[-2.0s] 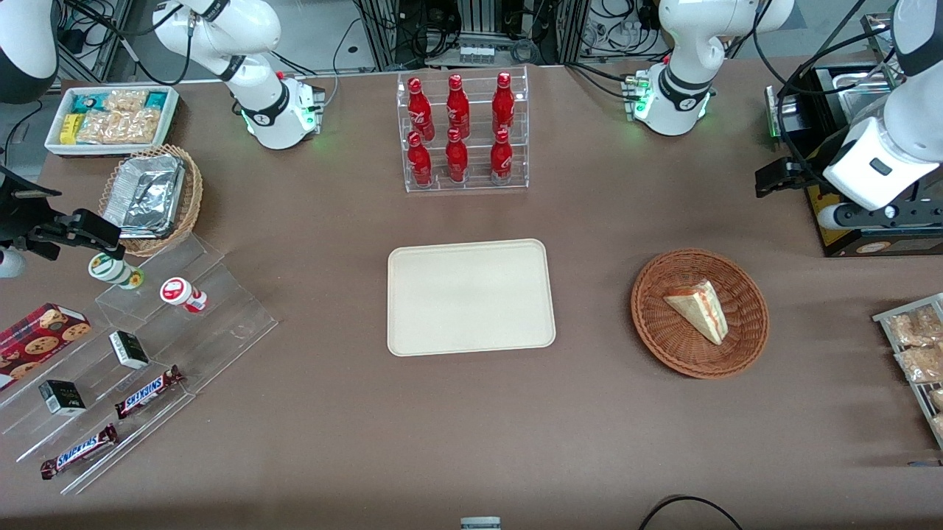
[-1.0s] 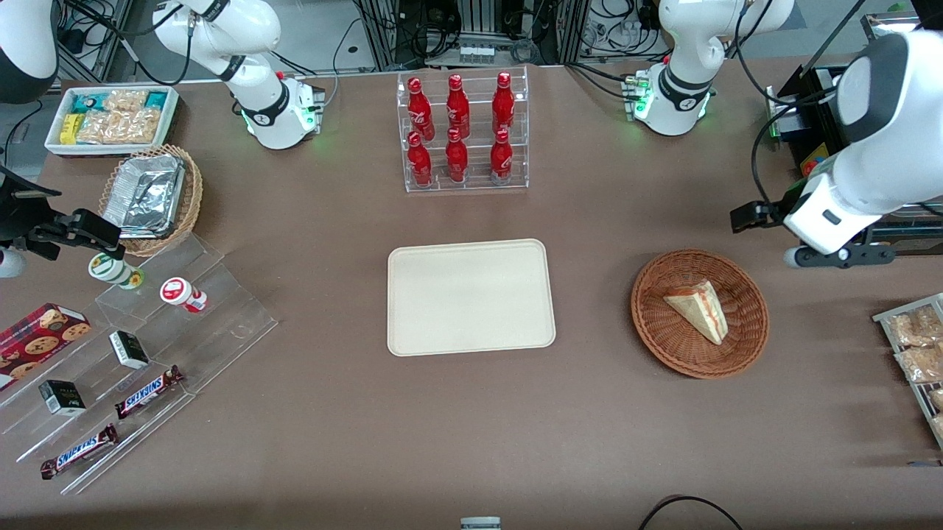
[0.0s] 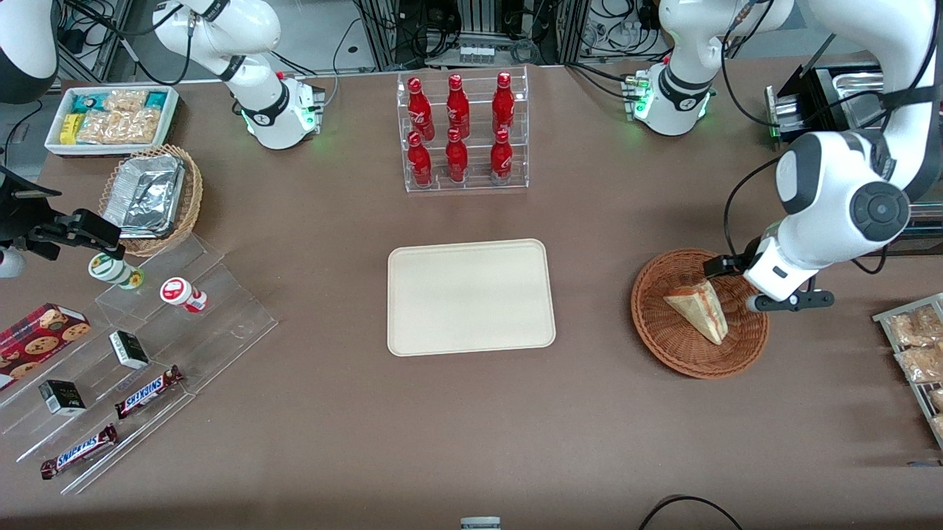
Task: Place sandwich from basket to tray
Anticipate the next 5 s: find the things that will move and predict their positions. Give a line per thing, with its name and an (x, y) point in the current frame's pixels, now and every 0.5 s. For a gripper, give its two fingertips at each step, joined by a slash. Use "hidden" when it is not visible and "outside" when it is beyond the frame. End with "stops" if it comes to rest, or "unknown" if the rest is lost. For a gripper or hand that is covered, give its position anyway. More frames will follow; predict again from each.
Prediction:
triangular sandwich: (700, 309) (700, 309) (700, 309) (700, 309) (700, 309) (700, 309) (699, 308) (687, 304) (639, 299) (568, 302) (511, 309)
gripper: (710, 275)/(754, 271) (706, 291)/(745, 278) (708, 312)/(734, 282) (703, 312)/(727, 282) (688, 316)/(711, 287) (685, 312)/(707, 283) (687, 301)/(696, 290) (687, 294)/(692, 288) (630, 282)/(637, 278) (557, 278)/(564, 276) (502, 290)/(509, 289)

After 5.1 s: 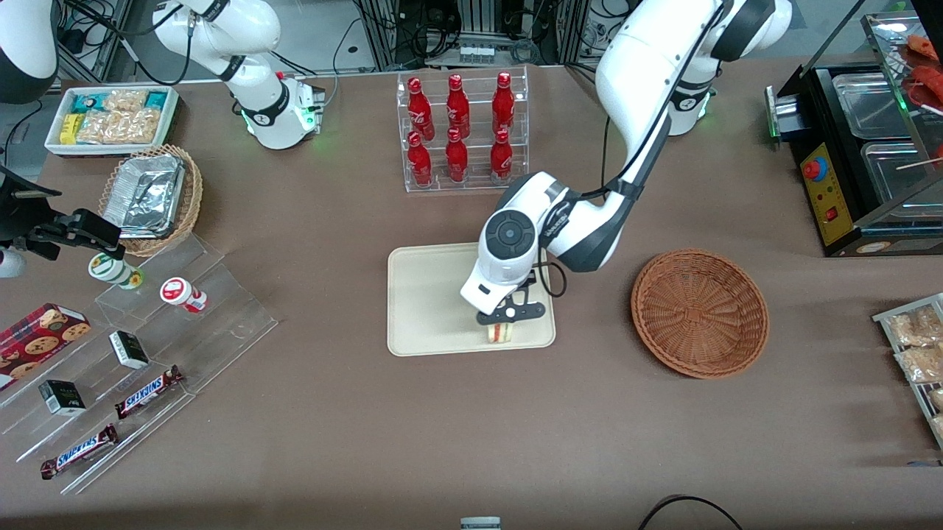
triangular sandwich: (500, 311) (484, 309) (480, 308) (474, 303) stops
gripper: (497, 291)/(504, 290) (480, 290)/(487, 289) (478, 291)/(484, 290) (472, 285)/(478, 284) (465, 287)/(484, 282) (454, 289)/(492, 280) (455, 277)/(497, 267) (498, 270)/(545, 269) (587, 274)/(638, 274) (671, 265)/(723, 267) (714, 231)/(767, 234)

